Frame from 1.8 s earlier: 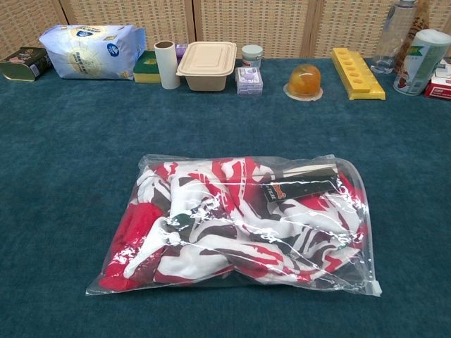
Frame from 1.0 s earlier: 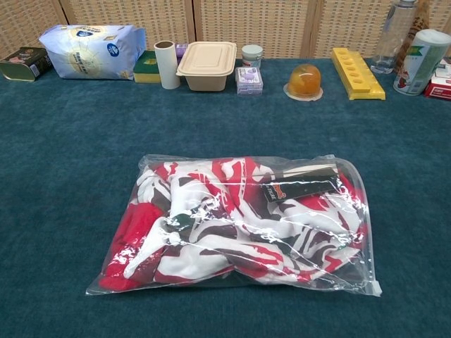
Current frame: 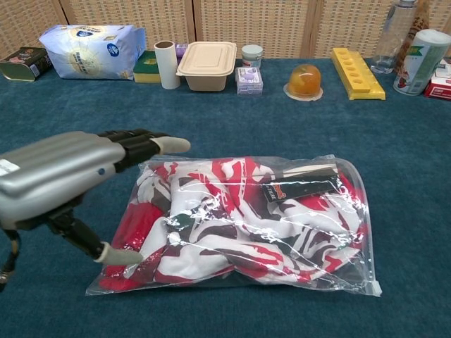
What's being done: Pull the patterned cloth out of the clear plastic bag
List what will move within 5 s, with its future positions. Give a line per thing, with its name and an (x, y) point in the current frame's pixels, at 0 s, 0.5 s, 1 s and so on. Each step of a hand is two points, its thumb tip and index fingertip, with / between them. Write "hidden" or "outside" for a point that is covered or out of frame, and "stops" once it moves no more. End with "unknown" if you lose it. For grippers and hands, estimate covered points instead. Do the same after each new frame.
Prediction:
clear plastic zip bag: (243, 224) (244, 218) (239, 208) (237, 206) (237, 206) (238, 208) (218, 208) (209, 181) (193, 135) (198, 132) (216, 149)
red, white and grey patterned cloth: (236, 223) (246, 215) (244, 210) (243, 209) (243, 209) (244, 211) (232, 210) (222, 183) (205, 131) (211, 125) (231, 146)
left robot hand: (140, 258)/(188, 146) (156, 234)/(188, 139) (146, 165)/(174, 81) (133, 159)/(193, 71) (168, 189)/(252, 122) (208, 213)/(295, 164) (224, 218)/(261, 183) (227, 185)/(223, 154) (200, 129)/(173, 101) (197, 120)/(169, 99) (215, 142)/(188, 120)

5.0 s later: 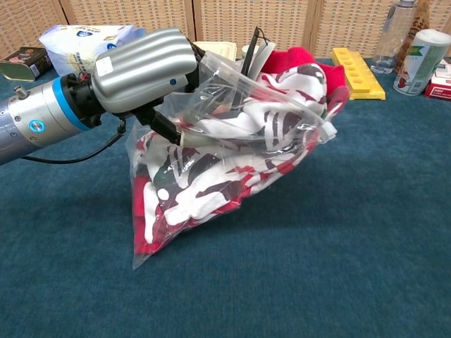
clear plastic zip bag: (216, 149) (230, 157) (235, 161) (238, 165) (239, 170) (238, 175) (240, 179) (248, 178) (253, 182) (257, 188) (258, 191)
red, white and grey patterned cloth: (231, 146) (244, 154) (249, 158) (250, 163) (246, 168) (244, 171) (242, 175) (246, 182) (249, 188) (253, 194) (256, 196)
left robot hand: (215, 142)/(188, 120) (230, 146)/(204, 124) (237, 148)/(211, 125) (243, 149)/(216, 125) (244, 149)/(219, 125) (245, 151)/(220, 128) (247, 154)/(221, 130) (240, 156)/(262, 120) (229, 133)/(281, 63) (159, 139)/(205, 80) (115, 169)/(155, 124)
right robot hand: outside (403, 101)/(350, 20) (381, 115)/(328, 47) (364, 122)/(314, 70) (355, 118)/(313, 83) (349, 108)/(313, 79) (342, 99)/(327, 87) (353, 105)/(338, 91) (362, 118)/(349, 102) (378, 133)/(365, 118) (382, 142)/(368, 127)

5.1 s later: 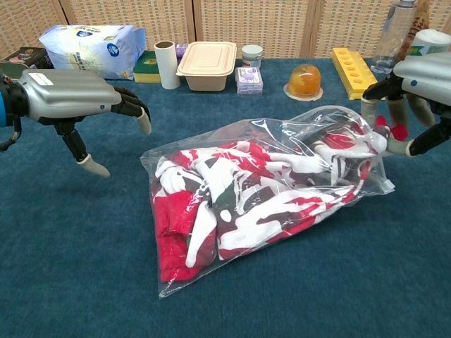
clear plastic zip bag: (258, 192) (258, 192) (263, 187) (248, 181) (197, 179) (148, 172) (88, 162) (37, 150) (37, 168) (58, 173) (44, 183)
red, white and grey patterned cloth: (256, 196) (256, 196) (260, 192) (254, 186) (227, 180) (216, 169) (242, 157) (271, 150) (285, 157) (271, 170) (271, 170)
left robot hand: (109, 175)/(148, 132) (142, 179)/(168, 142) (173, 165)/(173, 149) (161, 151)/(154, 143) (107, 138)/(101, 134) (54, 125)/(48, 122) outside outside outside outside outside
right robot hand: (383, 143)/(369, 128) (383, 146)/(369, 131) (385, 149)/(372, 134) (385, 147)/(374, 133) (377, 145)/(367, 131) (379, 139)/(371, 127) (406, 121)/(398, 108) (438, 99)/(429, 87) (450, 103)/(450, 88) (426, 61)/(419, 48) (449, 56)/(438, 42)

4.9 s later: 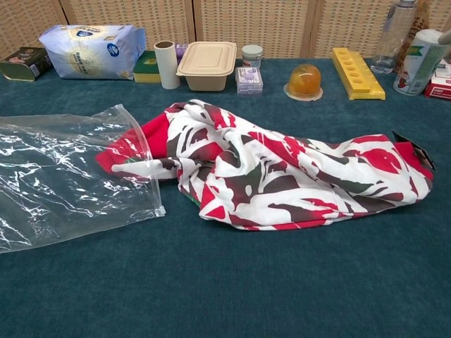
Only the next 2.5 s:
clear plastic zip bag: (48, 180) (30, 192) (25, 197) (30, 200) (29, 206) (30, 206)
right robot hand: (450, 55)/(440, 41) (441, 59)/(431, 45) (440, 63)/(429, 48) (447, 63)/(433, 48) outside outside

